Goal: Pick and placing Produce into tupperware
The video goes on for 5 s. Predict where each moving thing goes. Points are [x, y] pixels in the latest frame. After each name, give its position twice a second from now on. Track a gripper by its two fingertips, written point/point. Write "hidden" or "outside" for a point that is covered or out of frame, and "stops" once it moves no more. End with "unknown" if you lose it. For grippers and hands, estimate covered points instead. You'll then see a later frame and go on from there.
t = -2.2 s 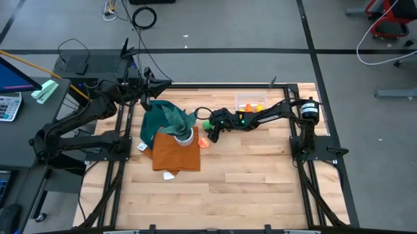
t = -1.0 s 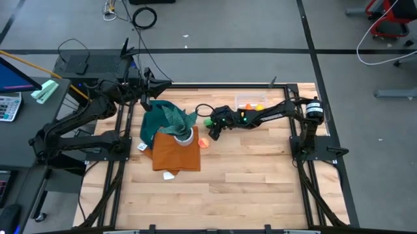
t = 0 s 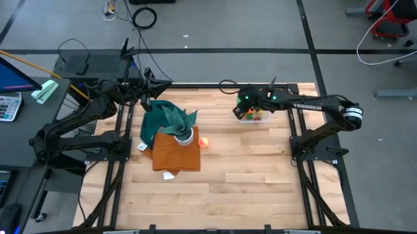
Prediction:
green toy lime: [240, 100] hidden hidden hidden hidden hidden hidden [251, 103] stops
robot's right gripper: [239, 104]/[244, 100] [250, 100]/[256, 98] [250, 104]/[255, 103] [248, 107]/[256, 105] [246, 109]/[255, 106] [239, 101]/[247, 97] [224, 117]/[228, 108] [221, 138]/[224, 128] [213, 145]/[216, 135] [204, 144]/[211, 131] [201, 146]/[209, 135]

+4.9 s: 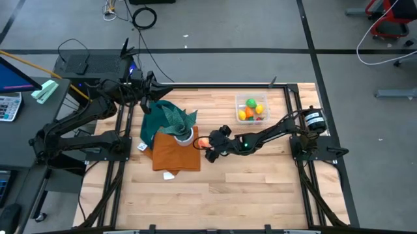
robot's right gripper: [202, 145]/[210, 134] [196, 145]/[205, 134] [199, 144]/[207, 135] [201, 143]/[206, 137] [210, 131]/[215, 125] [230, 105]/[236, 100] [242, 93]/[249, 90] [242, 97]/[248, 95] [245, 103]/[252, 102] [242, 104]/[249, 103] [243, 105]/[249, 104]

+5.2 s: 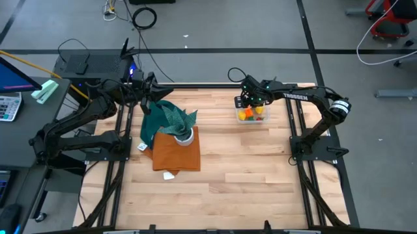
robot's right gripper: [242, 105]/[249, 104] [242, 105]/[249, 104] [241, 108]/[247, 108] [239, 109]/[247, 108] [240, 107]/[248, 106] [248, 99]/[251, 98] [245, 108]/[245, 108] [243, 114]/[243, 114] [258, 116]/[258, 116] [270, 118]/[270, 118] [267, 124]/[267, 124]

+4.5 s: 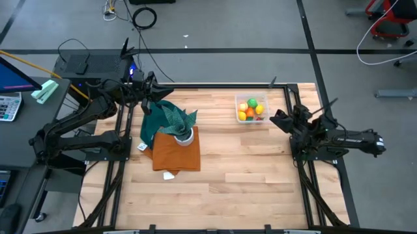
robot's left gripper: [174, 88]/[173, 89] [174, 89]/[174, 89] [175, 91]/[175, 91] [175, 91]/[175, 92] [175, 92]/[175, 92] [167, 88]/[167, 88] [136, 82]/[136, 82] [128, 87]/[128, 87] [129, 91]/[129, 91] [137, 99]/[137, 99] [145, 109]/[145, 109]
robot's right gripper: [270, 118]/[270, 118] [267, 124]/[267, 124] [263, 129]/[263, 129] [261, 136]/[261, 136] [259, 139]/[259, 139] stops

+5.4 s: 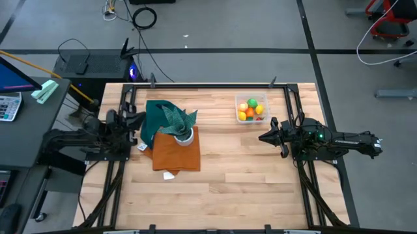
robot's left gripper: [146, 113]/[146, 113] [159, 123]/[159, 123] [164, 129]/[164, 129] [165, 135]/[165, 135] stops

